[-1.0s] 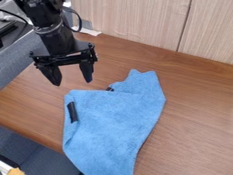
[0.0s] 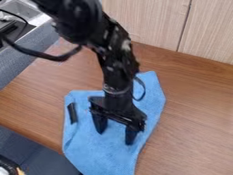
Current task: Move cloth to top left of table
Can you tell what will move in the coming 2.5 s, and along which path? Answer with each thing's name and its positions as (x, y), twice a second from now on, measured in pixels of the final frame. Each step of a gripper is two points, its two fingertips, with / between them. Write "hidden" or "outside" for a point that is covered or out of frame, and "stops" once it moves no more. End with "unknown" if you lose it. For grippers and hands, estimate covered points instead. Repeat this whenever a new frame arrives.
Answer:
blue cloth: (111, 124) (117, 115) (119, 101) (116, 84) (113, 79) (113, 79)
black robot gripper: (101, 133)/(129, 145) (107, 122)/(134, 131) (108, 105)/(135, 110) (108, 87)/(133, 89) (103, 80)/(128, 80) (103, 66)/(130, 66)

